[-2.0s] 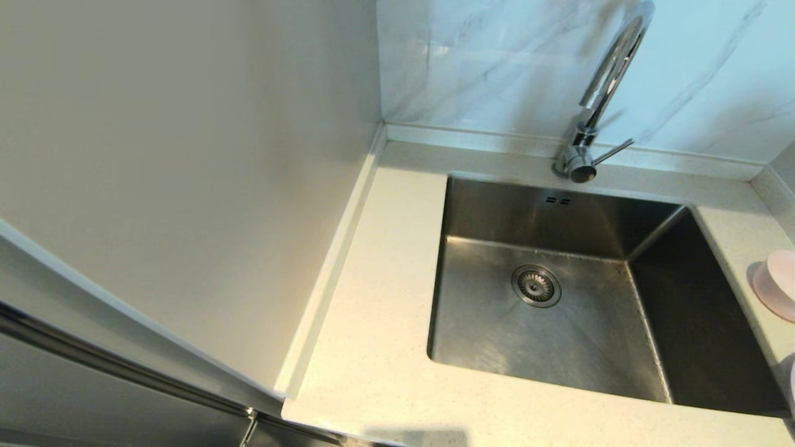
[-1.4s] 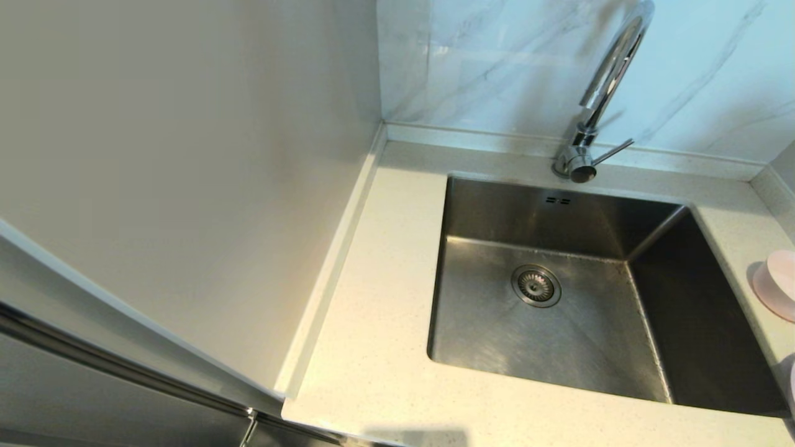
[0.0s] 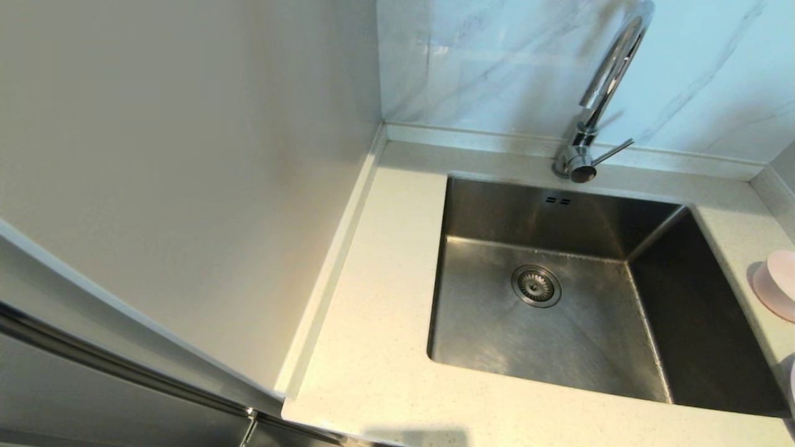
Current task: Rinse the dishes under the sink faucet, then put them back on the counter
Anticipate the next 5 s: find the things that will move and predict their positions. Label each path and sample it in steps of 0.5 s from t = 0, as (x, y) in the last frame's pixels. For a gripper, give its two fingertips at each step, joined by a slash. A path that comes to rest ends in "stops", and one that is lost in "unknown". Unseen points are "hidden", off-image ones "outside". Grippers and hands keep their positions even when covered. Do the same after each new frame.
robot's right gripper: outside outside outside outside (703, 142)/(704, 142) (678, 115)/(680, 116) (650, 119)/(651, 120) (635, 123)/(636, 124) (631, 134)/(633, 135) (633, 164)/(634, 165) (757, 145)/(758, 145)

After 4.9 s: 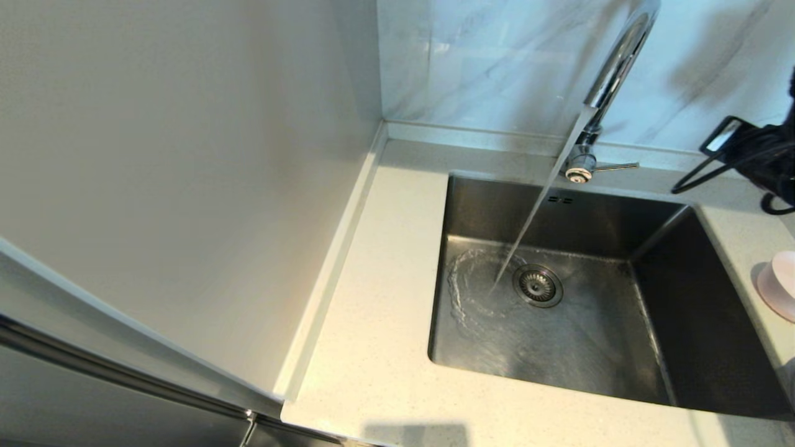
robot's right gripper: (729, 145)/(730, 145) outside outside outside outside outside outside (789, 273)/outside (741, 268)/outside (734, 266)/outside (752, 272)/(790, 278)

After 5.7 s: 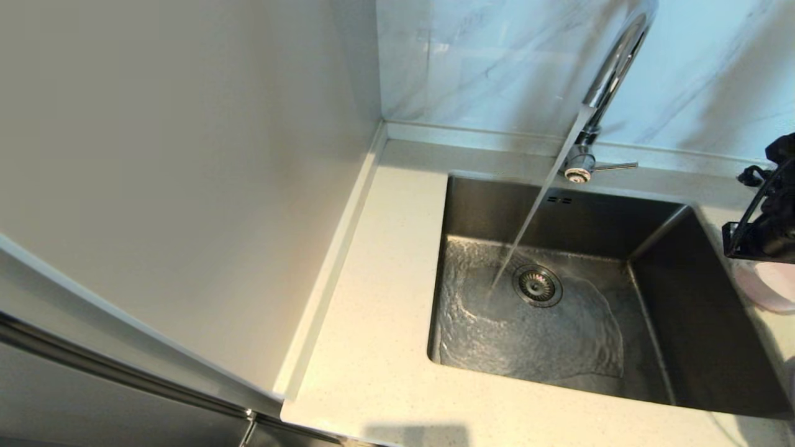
pink bowl: (771, 276) (760, 255) (722, 256) (655, 248) (588, 241) (567, 234) (547, 227) (550, 228) (595, 231) (626, 222) (640, 188)
robot's right gripper: (738, 263)/(740, 263) (729, 244)/(731, 245) (695, 253)/(696, 252) (635, 247)/(635, 246) (586, 257)/(587, 256) (559, 246)/(559, 245) (535, 235)/(536, 234) (536, 234)/(536, 233) (597, 240)/(598, 240) (620, 192)/(620, 193) (655, 139)/(655, 141)

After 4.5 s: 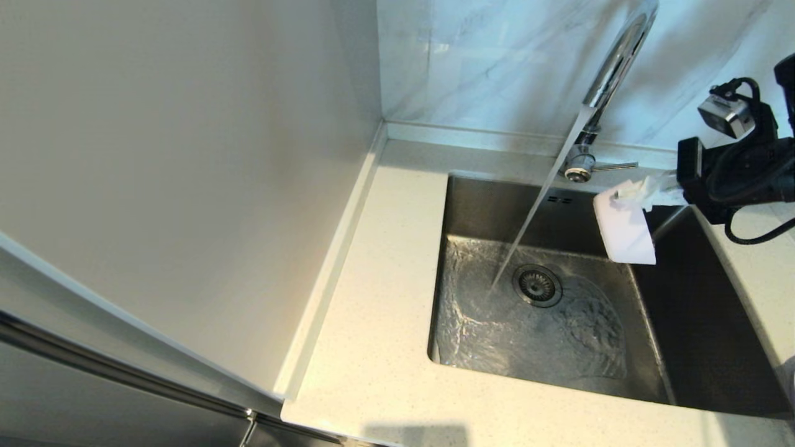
pink bowl: (625, 225) (639, 188) (650, 195) (717, 205) (778, 237) (785, 248) (782, 260) (780, 265) stops
robot's right gripper: (619, 197)/(620, 198) (654, 138)/(654, 140) (664, 147)/(664, 149) (704, 182)/(705, 183) (774, 222)/(776, 222) (765, 240)/(766, 240) (757, 254)/(758, 254) (749, 259)/(765, 259) (748, 240)/outside outside outside

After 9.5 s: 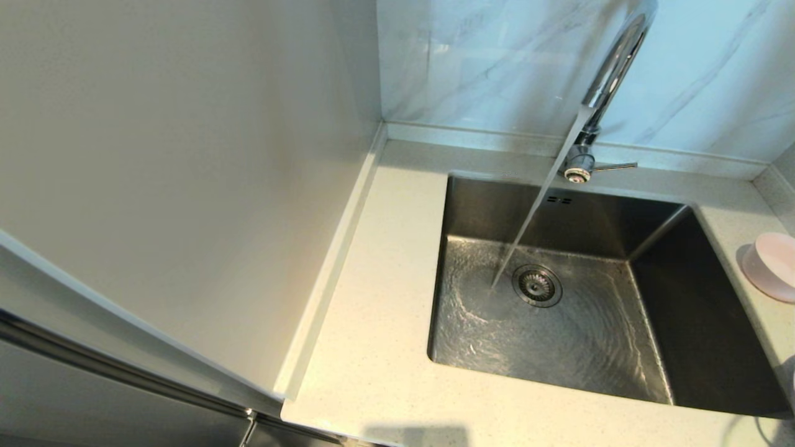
metal spoon: hidden hidden hidden hidden (758, 357) (692, 344) (619, 288) (574, 253) (565, 242) (588, 247) (673, 256)
robot's right gripper: outside outside outside outside (766, 373)/(768, 372) (689, 346)/(691, 346) (617, 282)/(618, 281) (570, 260)/(572, 259) (563, 240)/(565, 239) (583, 248)/(585, 247) (677, 251)/(679, 251)

